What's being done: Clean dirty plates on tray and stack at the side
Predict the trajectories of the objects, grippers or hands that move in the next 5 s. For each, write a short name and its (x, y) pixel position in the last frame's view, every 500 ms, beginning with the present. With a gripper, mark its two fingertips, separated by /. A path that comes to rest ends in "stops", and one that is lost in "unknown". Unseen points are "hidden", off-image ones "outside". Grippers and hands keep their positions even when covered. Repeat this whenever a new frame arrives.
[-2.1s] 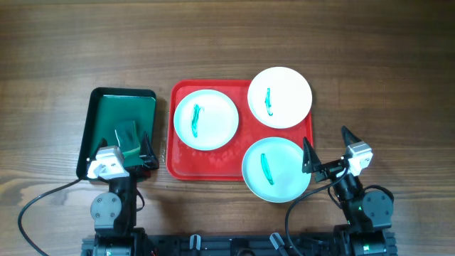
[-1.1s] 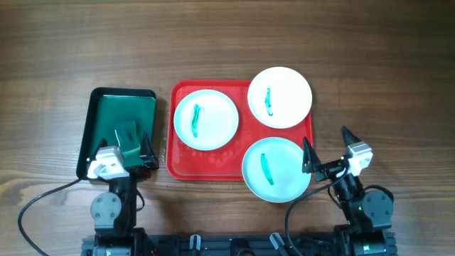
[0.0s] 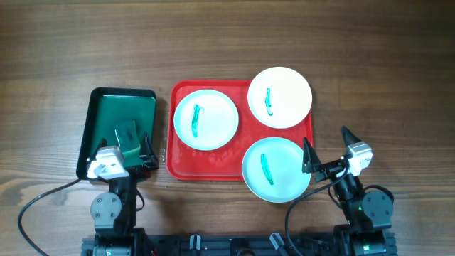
robot's left gripper: (106, 139)/(143, 133) (106, 139)/(143, 133) (106, 139)/(143, 133) (106, 139)/(143, 133) (106, 139)/(143, 133) (106, 139)/(143, 133) (106, 139)/(143, 133) (106, 139)/(143, 133) (98, 140)/(138, 133) (93, 129)/(134, 118) (128, 127)/(161, 115)
robot's right gripper: (305, 138)/(341, 128) (305, 138)/(341, 128) (305, 138)/(341, 128) (305, 138)/(341, 128) (305, 138)/(341, 128) (305, 138)/(341, 128) (306, 137)/(342, 127) (307, 136)/(343, 126) (306, 132)/(344, 119) (294, 106)/(328, 98) (283, 90)/(309, 86)

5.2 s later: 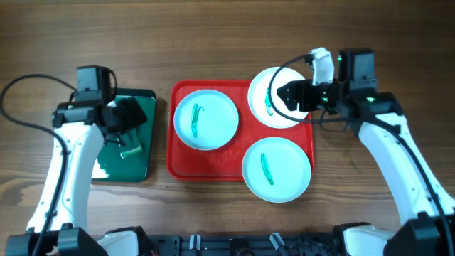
green sponge: (128, 139) (128, 139) (128, 139) (128, 140) (129, 140) (130, 141) (125, 123) (136, 111) (155, 103) (181, 109) (203, 122)
robot's left gripper: (110, 132)/(139, 116) (107, 141)/(129, 128) (115, 136)/(130, 128) (123, 134)/(135, 128) (127, 140)/(136, 136) (132, 141)/(132, 141) (122, 111)/(122, 111) (128, 112)/(128, 112) (154, 102)/(154, 102) (186, 108)/(186, 108) (200, 120)/(200, 120)
robot's right gripper: (278, 91)/(298, 88) (253, 95)/(267, 94) (248, 99)/(262, 97) (249, 98)/(263, 97) (249, 98)/(263, 97) (247, 99)/(260, 98) (250, 102)/(260, 103) (238, 114)/(247, 114) (235, 117)/(242, 118) (238, 118)/(238, 118) (237, 118)/(238, 118)

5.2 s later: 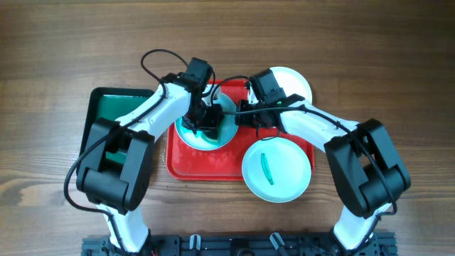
green sponge: (211, 127) (194, 124) (198, 123) (209, 122) (208, 120) (182, 104) (164, 96) stops
light blue plate: (207, 120) (205, 124) (205, 122) (205, 120) (204, 122) (204, 120) (204, 120) (211, 127) (226, 122) (228, 107) (221, 96)
robot's left gripper: (216, 128)/(216, 128) (185, 107)/(185, 107) (204, 140)/(204, 140) (197, 106)/(197, 106) (203, 123)/(203, 123) (185, 106)/(185, 106) (161, 87)/(161, 87) stops
robot's right gripper: (237, 118)/(238, 118) (235, 118)/(235, 118) (235, 118)/(235, 118) (235, 117)/(236, 117) (235, 118)/(235, 118) (235, 118)/(236, 118) (233, 118)/(238, 119) (244, 128)/(244, 128) (265, 114)/(265, 114) (260, 103)/(261, 103) (239, 90)/(240, 90)

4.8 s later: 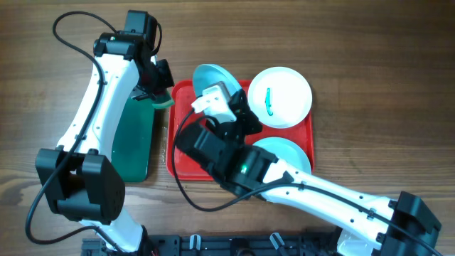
green sponge: (162, 97) (162, 97) (162, 96) (162, 95) (163, 95) (163, 95) (164, 95) (165, 95) (166, 95) (169, 97) (177, 103)
light blue plate: (219, 91) (225, 102) (239, 110) (285, 102) (331, 94) (354, 99) (358, 104) stops
mint green plate: (277, 170) (277, 170) (277, 170) (277, 170) (277, 170) (277, 170) (275, 167) (273, 163) (272, 159) (242, 153) (214, 131)
robot's left gripper: (161, 91)/(161, 91) (161, 89)/(161, 89) (161, 89)/(161, 89) (161, 89)/(161, 89) (161, 87)/(161, 87) (161, 87)/(161, 87) (162, 87)/(162, 87) (165, 88)/(165, 88) (165, 88)/(165, 88) (165, 88)/(165, 88) (171, 92)/(171, 92)
robot's right gripper: (240, 92)/(241, 91) (240, 87)/(241, 87) (238, 109)/(239, 109) (259, 94)/(259, 94) (370, 86)/(370, 86) (386, 118)/(387, 119) (350, 123)/(360, 131) (303, 153)/(312, 155) (303, 162)/(304, 162) (259, 140)/(259, 140) (242, 128)/(242, 128)

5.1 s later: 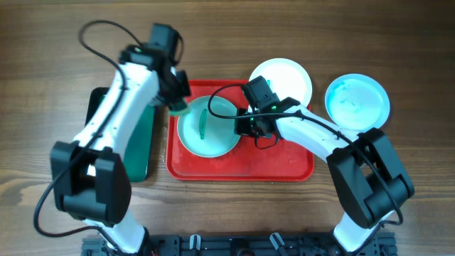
green sponge: (178, 105) (197, 123) (200, 130) (199, 133) (204, 124) (198, 140) (191, 119) (184, 97) stops
mint green plate: (209, 127) (208, 128) (207, 130) (207, 132) (205, 128) (206, 136) (210, 137) (213, 138) (229, 124) (244, 110) (256, 98)
robot's left gripper: (179, 99)/(179, 99) (200, 125)/(200, 125) (209, 125)/(209, 125) (199, 134)/(199, 134) (199, 121)/(199, 121) (200, 143)/(200, 143) (190, 94)/(190, 94) (185, 97)/(185, 97) (183, 95)/(183, 95) stops
robot's right gripper: (241, 128)/(241, 128) (239, 129)/(239, 129) (239, 128)/(239, 129) (238, 129)/(238, 129) (237, 129)/(237, 129) (236, 129)/(236, 129) (233, 131)/(236, 131) (245, 138)/(245, 138) (290, 122)/(290, 122) (285, 112)/(285, 112) (279, 100)/(279, 100)

